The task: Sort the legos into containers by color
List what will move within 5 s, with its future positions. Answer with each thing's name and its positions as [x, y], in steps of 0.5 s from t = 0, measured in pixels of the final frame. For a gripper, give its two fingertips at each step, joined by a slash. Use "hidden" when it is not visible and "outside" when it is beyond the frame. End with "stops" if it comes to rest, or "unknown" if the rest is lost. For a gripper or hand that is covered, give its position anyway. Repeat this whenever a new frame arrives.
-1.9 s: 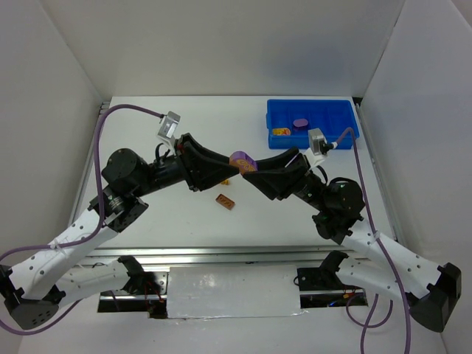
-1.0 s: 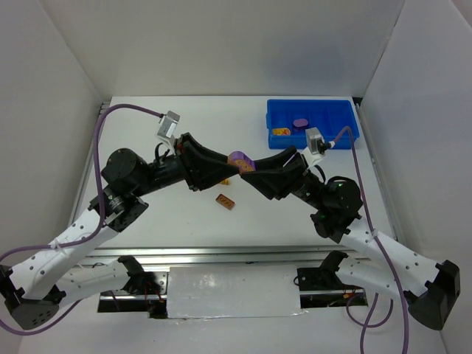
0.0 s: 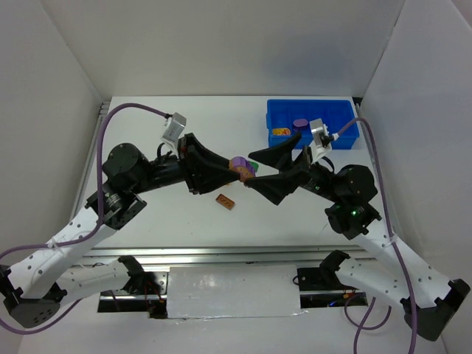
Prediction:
purple rounded lego with orange print: [242, 167] [242, 176] [242, 184] [243, 190] [243, 190] [247, 189] [253, 185] [275, 143] [296, 112] [304, 109] [301, 118]
brown flat lego plate: [240, 173] [240, 181] [240, 188] [241, 193] [241, 193] [241, 193] [238, 192] [228, 185] [215, 182] [206, 188] [210, 189]
robot's left gripper: [238, 166]/[240, 174] [238, 181]/[240, 191] [239, 185]/[240, 194] [239, 185]/[240, 195] [239, 185]/[241, 194] [240, 184]/[241, 195] [235, 186]/[237, 196] [230, 180]/[234, 188] [208, 175]/[217, 180] [204, 184]/[212, 190] [206, 186]/[214, 192]
robot's right gripper: [246, 178]/[249, 154] [244, 195]/[244, 172] [245, 193]/[244, 184] [244, 194]/[244, 184] [242, 193]/[242, 184] [244, 194]/[244, 184] [253, 190]/[253, 180] [260, 153]/[267, 148] [295, 111]/[303, 113] [300, 100]/[307, 102] [292, 107]/[309, 112]

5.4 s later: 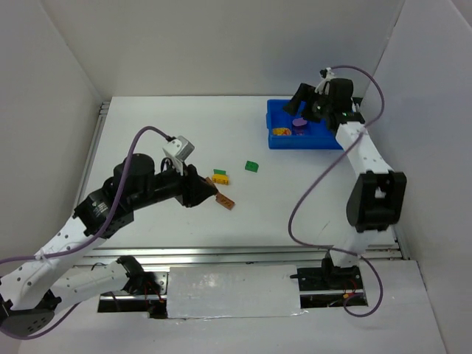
brown flat lego plate: [212, 187] [229, 170] [237, 179] [236, 181] [232, 181] [255, 143] hidden hidden [320, 129] stops
robot's left gripper: [210, 183]/[217, 189] [225, 164]/[230, 170] [235, 173]/[237, 180] [237, 176]/[240, 182] [230, 165]/[240, 181] [183, 143]/[208, 145] [174, 171]/[200, 175] [177, 191]/[202, 197] [181, 193]/[206, 196] [156, 179]/[183, 173] [154, 186]/[181, 185]
robot's right gripper: [282, 109]/[298, 114] [252, 175]/[251, 160] [246, 197]/[239, 178] [238, 190]/[235, 181] [232, 186]/[230, 179] [262, 134]/[268, 134] [311, 117]/[319, 119] [318, 116]/[329, 119] [298, 112]/[321, 117] [219, 190]/[239, 179] [215, 208]/[233, 197]

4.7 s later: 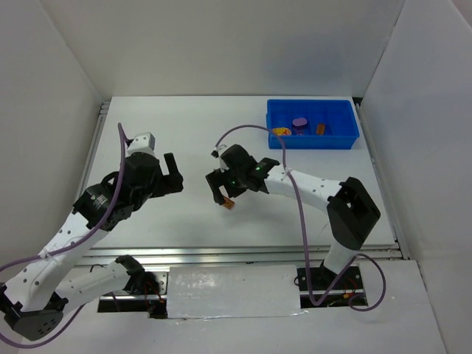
brown flat lego plate: [225, 201] [225, 201] [221, 201] [236, 166] [290, 92] hidden [324, 131] hidden hidden hidden hidden
robot's left gripper: [154, 181]/[181, 177] [156, 186]/[182, 184] [158, 185]/[184, 184] [158, 184]/[183, 183] [153, 183]/[179, 182] [159, 185]/[184, 185] [161, 185]/[186, 185] [188, 185]/[211, 183] [210, 169]/[233, 169] [209, 176]/[227, 177] [210, 179]/[226, 180]
robot's right gripper: [216, 200]/[235, 189] [216, 209]/[234, 198] [222, 208]/[229, 204] [223, 171]/[231, 168] [306, 101]/[314, 102] [318, 117]/[326, 119] [309, 113]/[330, 120] [267, 134]/[289, 138] [272, 146]/[293, 148] [267, 152]/[286, 155] [266, 153]/[285, 156]

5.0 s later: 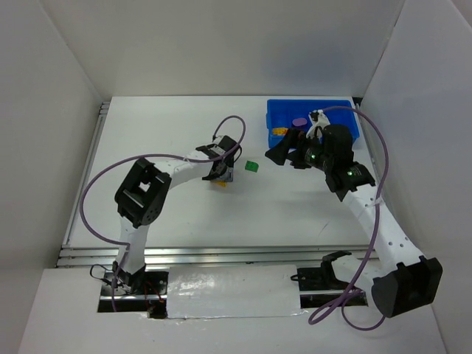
yellow lego brick: [219, 181] [220, 187] [233, 192] [238, 201] [237, 201] [234, 197] hidden [252, 168] [249, 179] [244, 186] [238, 187]
green rounded lego brick: hidden hidden [237, 183] [243, 193] [243, 194] hidden hidden [260, 167] [257, 177] [252, 182] [247, 184]
robot's left gripper: [210, 179]/[226, 180] [208, 182]/[224, 184] [228, 180]/[240, 190] [236, 189]/[245, 202] [234, 188]/[244, 201] [232, 185]/[245, 203] [229, 182]/[245, 198] [228, 178]/[246, 191] [236, 179]/[245, 190] [240, 181]/[245, 189] [239, 181]/[242, 187]
robot's right gripper: [266, 153]/[285, 156] [257, 160]/[273, 164] [245, 169]/[256, 172] [233, 185]/[244, 186] [236, 192]/[243, 192] [234, 194]/[239, 194] [233, 190]/[238, 190] [253, 168]/[258, 169] [258, 177]/[257, 172] [248, 184]/[247, 179] [245, 183]/[244, 178]

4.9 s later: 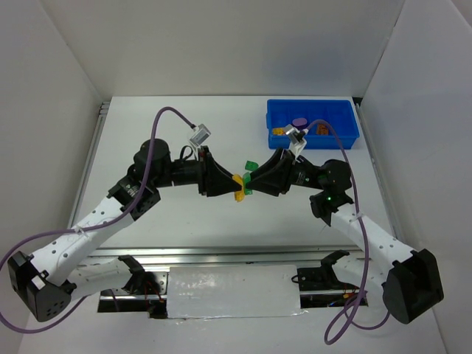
yellow lego brick: [238, 187] [233, 186] [223, 180] [211, 182] [203, 188] [214, 165] [225, 142] [237, 124] [249, 127] [248, 134] [246, 133]
green rounded lego brick: [247, 184] [261, 167] [300, 124] [327, 94] hidden hidden hidden hidden hidden hidden [339, 130]
robot's left gripper: [239, 181]/[242, 187] [237, 183]/[240, 189] [231, 182]/[234, 189] [203, 174]/[212, 179] [197, 189]/[205, 195] [197, 188]/[205, 194] [210, 169]/[218, 173] [234, 112]/[242, 113] [247, 117]/[251, 119] [245, 131]/[248, 134] [234, 121]/[247, 125]
robot's right gripper: [245, 183]/[244, 178] [250, 183]/[248, 177] [266, 148]/[269, 146] [335, 97]/[342, 102] [344, 101]/[352, 104] [335, 114]/[350, 120] [295, 102]/[313, 109] [262, 134]/[270, 132] [248, 145]/[251, 136] [243, 142]/[244, 138] [240, 140]/[243, 136]

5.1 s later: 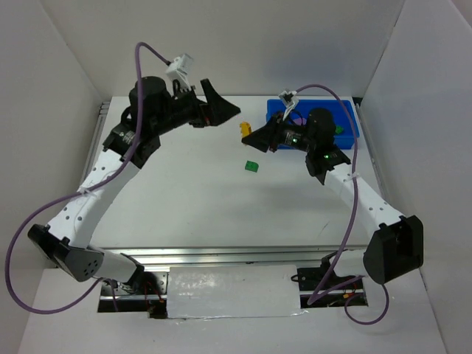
yellow lego brick: [246, 133] [277, 108] hidden hidden hidden hidden [277, 117] [277, 118] [278, 119] hidden [278, 119]
robot's left gripper: [220, 110]/[239, 109] [180, 151]/[205, 150] [166, 170]/[191, 172] [164, 169]/[190, 170] [164, 169]/[190, 170] [164, 169]/[190, 170] [165, 170]/[191, 171] [161, 169]/[187, 169] stops
robot's right gripper: [243, 138]/[247, 136] [275, 116]/[284, 116] [282, 116]/[291, 116] [282, 118]/[290, 118] [282, 118]/[290, 118] [281, 116]/[290, 116] [274, 118]/[287, 119] [258, 123]/[281, 122] [238, 175]/[255, 162] [240, 167]/[255, 153] [245, 176]/[257, 164]

